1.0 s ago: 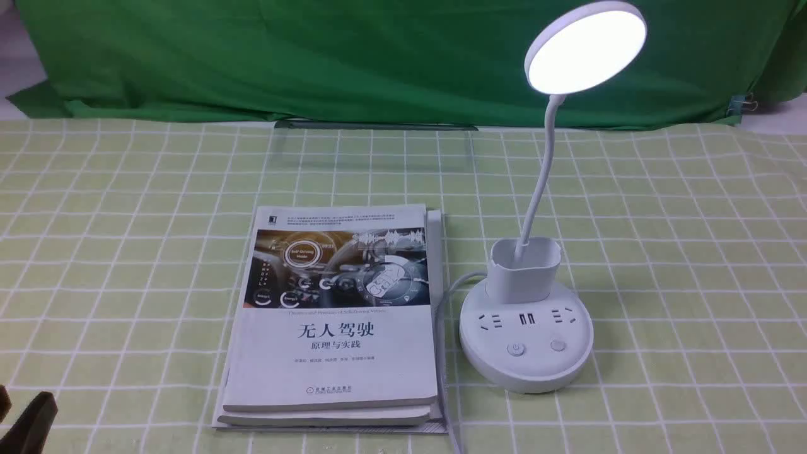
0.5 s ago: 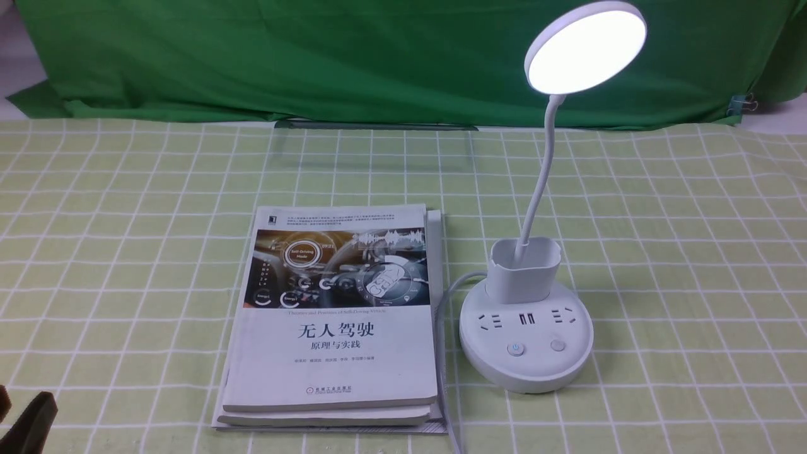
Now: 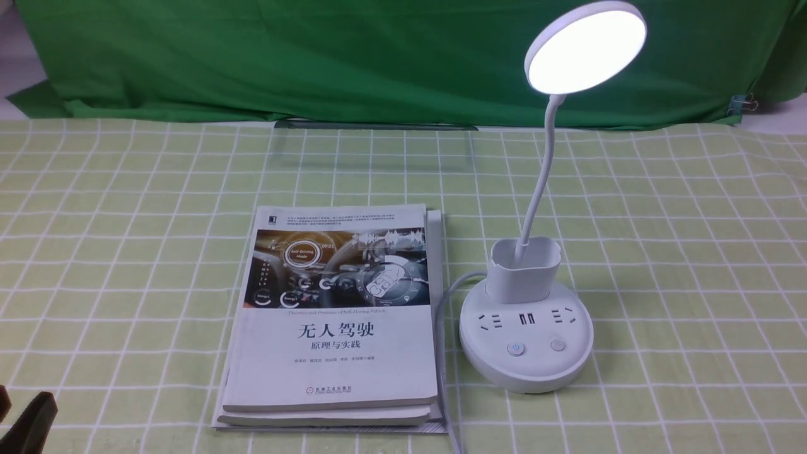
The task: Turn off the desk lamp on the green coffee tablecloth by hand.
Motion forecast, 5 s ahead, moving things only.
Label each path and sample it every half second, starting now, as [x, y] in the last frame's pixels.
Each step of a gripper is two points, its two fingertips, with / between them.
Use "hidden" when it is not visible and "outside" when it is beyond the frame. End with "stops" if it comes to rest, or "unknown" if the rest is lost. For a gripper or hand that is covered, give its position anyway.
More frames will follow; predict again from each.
robot's right gripper: outside outside outside outside [655, 319]/[659, 318] [552, 291]/[556, 289] [544, 308]/[547, 307] [544, 307]/[548, 306] [546, 303]/[549, 302] [548, 305]/[551, 304] [560, 277]/[563, 275]

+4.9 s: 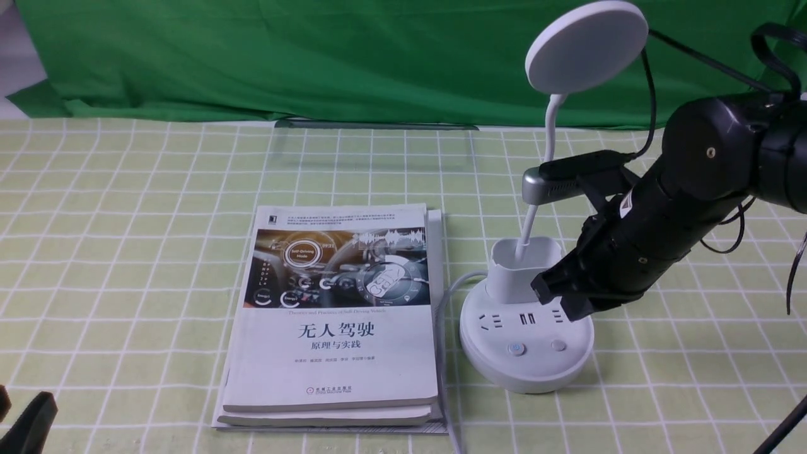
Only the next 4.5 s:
robot's right gripper: [557, 277]/[560, 276] [644, 311]/[648, 309] [717, 254]/[725, 250] outside outside outside outside outside stops

